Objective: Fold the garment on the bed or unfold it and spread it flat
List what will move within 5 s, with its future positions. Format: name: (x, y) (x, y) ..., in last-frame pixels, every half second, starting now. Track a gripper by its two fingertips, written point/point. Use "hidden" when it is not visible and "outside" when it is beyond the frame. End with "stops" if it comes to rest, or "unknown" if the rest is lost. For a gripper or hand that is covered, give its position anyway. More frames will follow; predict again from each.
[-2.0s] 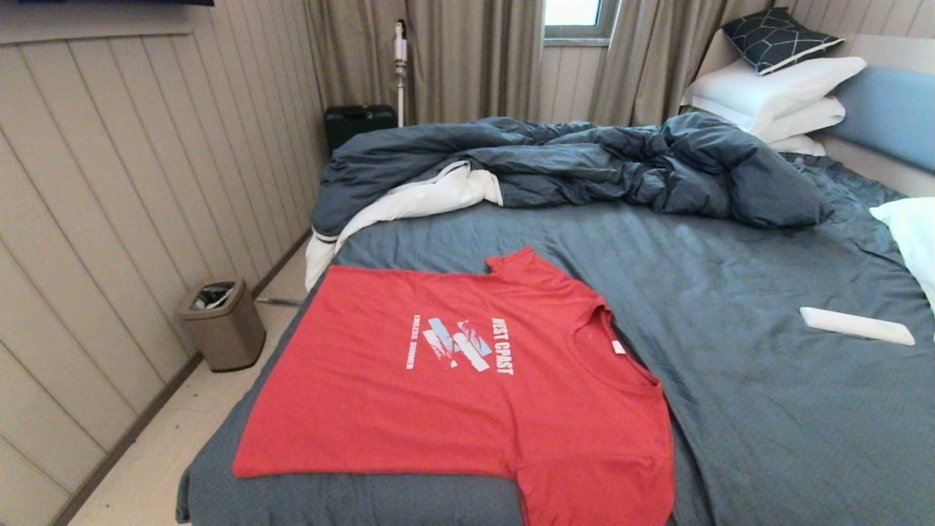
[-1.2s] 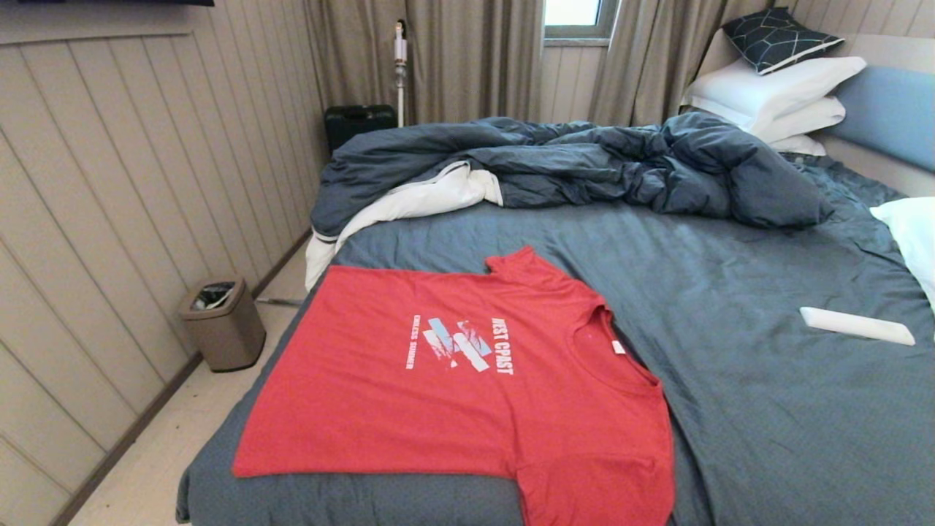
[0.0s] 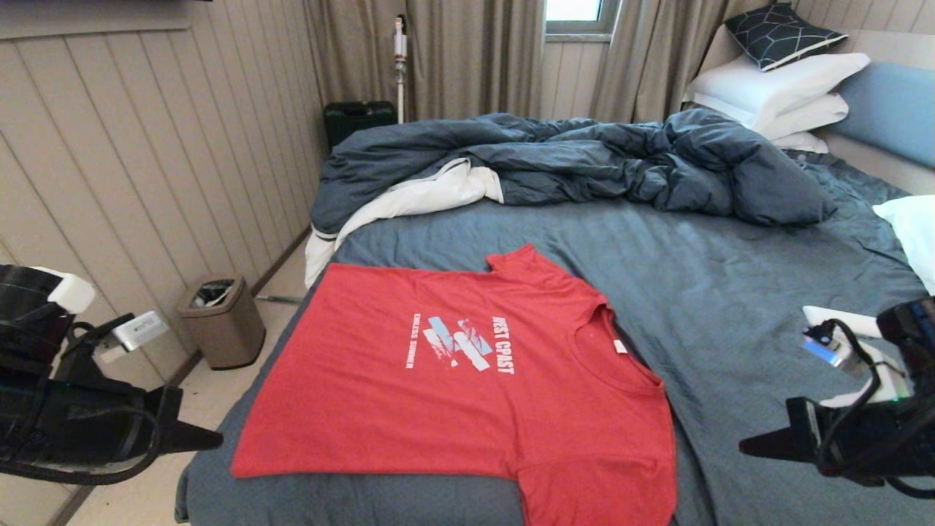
robot's left gripper: (214, 453)/(215, 453) (236, 456)/(237, 455) (237, 450)/(239, 449) (239, 441)/(241, 440) (241, 425)/(243, 425) (232, 428)/(259, 418) (228, 434)/(279, 414) (237, 437)/(295, 411) (238, 435)/(298, 408) (240, 431)/(301, 404) (238, 431)/(299, 400)
robot's right gripper: (742, 452)/(744, 453) (726, 479)/(728, 480) (699, 466)/(701, 467) (683, 471)/(685, 471) (690, 438)/(692, 438) (676, 450)/(704, 460) (662, 460)/(708, 476) (645, 462)/(696, 481) (629, 463)/(683, 482) (644, 470)/(663, 476) (657, 477)/(659, 478)

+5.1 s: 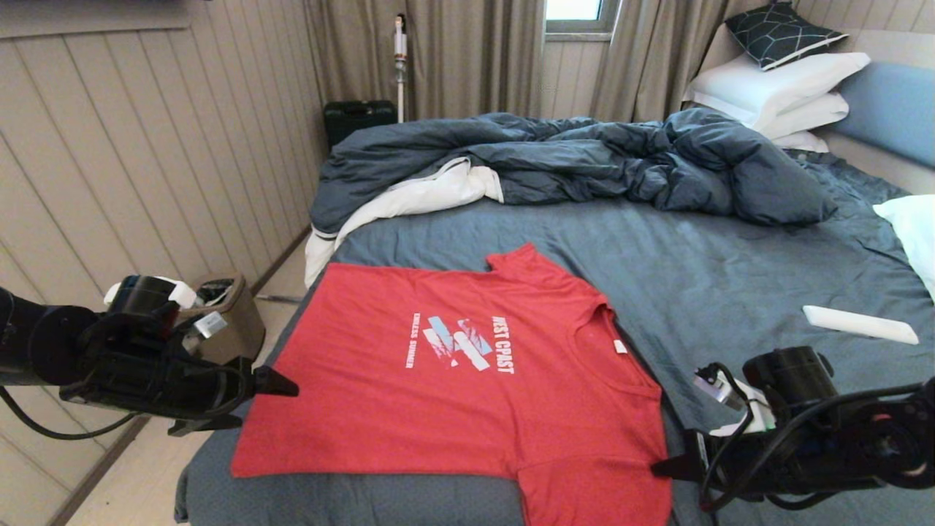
red T-shirt: (465, 383) (465, 383) (465, 383) (467, 383) (469, 386) (471, 394) (472, 406) (472, 415) (473, 420) (473, 426) (475, 418)
robot's left gripper: (235, 433)/(295, 401) (232, 446)/(291, 413) (232, 477)/(295, 446) (251, 471)/(282, 459) (257, 486)/(258, 486) (242, 510)/(243, 509) outside outside outside outside (227, 460)/(229, 460)
robot's right gripper: (658, 478)/(660, 478) (659, 474)/(660, 474) (659, 470)/(660, 471) (662, 464)/(664, 464) (671, 472)/(673, 472) (690, 499)/(692, 500) outside outside outside (752, 520)/(754, 521) (712, 463)/(714, 464)

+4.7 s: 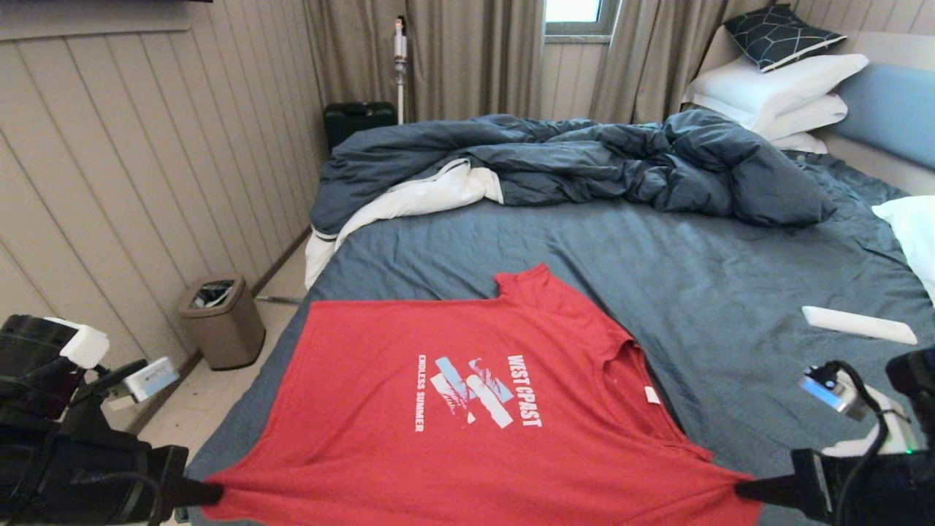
red T-shirt: (473, 428) (476, 413) (478, 402) (477, 396) (476, 390) stops
robot's left gripper: (211, 507)/(212, 507) (236, 444)/(238, 443) (257, 414)/(258, 414) (262, 407)/(264, 406) (263, 402)/(264, 402) (260, 400)/(276, 393) (238, 401)/(281, 382) (192, 449)/(253, 419) (164, 466)/(232, 431) (178, 466)/(190, 460) (180, 502)/(181, 501)
robot's right gripper: (741, 499)/(743, 500) (697, 446)/(699, 447) (662, 422)/(664, 422) (647, 402)/(648, 402) (636, 378)/(638, 379) (624, 371)/(625, 372) (625, 374)/(627, 374) (627, 372)/(633, 374) (623, 366)/(658, 378) (630, 382)/(679, 397) (651, 477)/(712, 480)

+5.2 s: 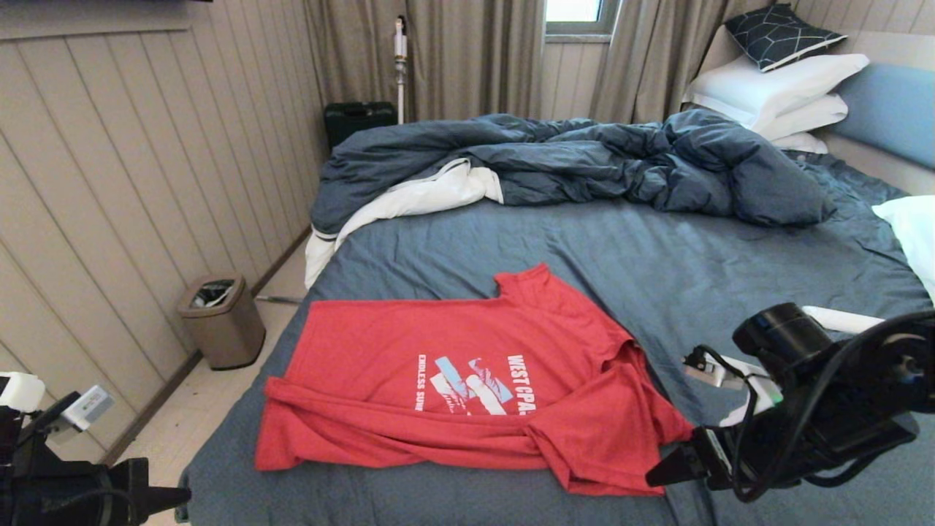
robot's right gripper: (652, 488)/(715, 488) (631, 480)/(693, 483) (609, 477)/(670, 478) (624, 483)/(657, 482) (644, 476)/(646, 476) (640, 446)/(642, 446) (640, 454)/(642, 454) (643, 466)/(652, 465) (630, 470)/(675, 465) (622, 470)/(673, 464) (648, 474)/(650, 474)

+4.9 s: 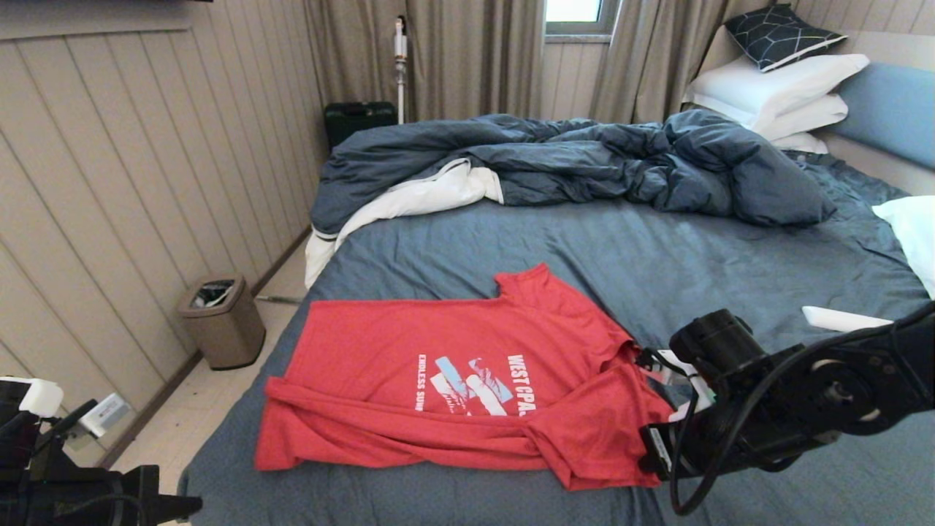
robot's right gripper: (642, 472)/(653, 471) (649, 469)/(651, 469) (606, 376)/(608, 376) (593, 349)/(595, 349) (589, 332)/(591, 333) (591, 331)/(593, 332) (579, 326)/(611, 337) (578, 355)/(582, 356) (558, 382)/(560, 382) (555, 390)/(557, 390) (545, 364)/(547, 364)

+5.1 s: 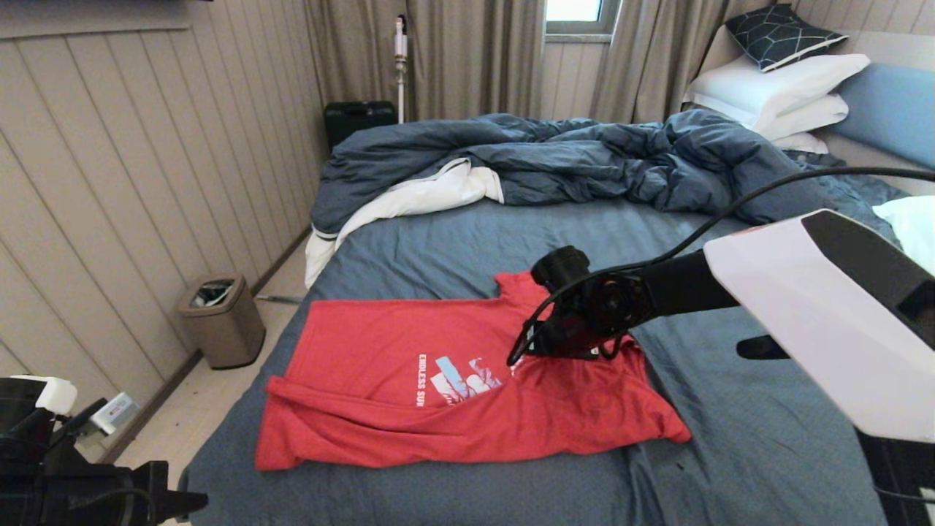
robot's left gripper: (201, 514)/(203, 514) (202, 514)/(203, 513) (218, 497)/(219, 497) (267, 430)/(269, 430) (293, 428)/(294, 428) (305, 406)/(307, 406) (315, 373)/(316, 372) (286, 334)/(287, 333) (222, 355)/(224, 354) (194, 383)/(222, 370) (205, 399)/(258, 378)
robot's right gripper: (544, 354)/(546, 354) (537, 335)/(538, 335) (583, 341)/(585, 341) (645, 349)/(647, 350) (645, 348)/(647, 348) (639, 347)/(641, 347) (637, 351)/(640, 351) (639, 337)/(641, 338) (672, 344)/(674, 345) (687, 367)/(689, 367) (677, 369)/(679, 369)

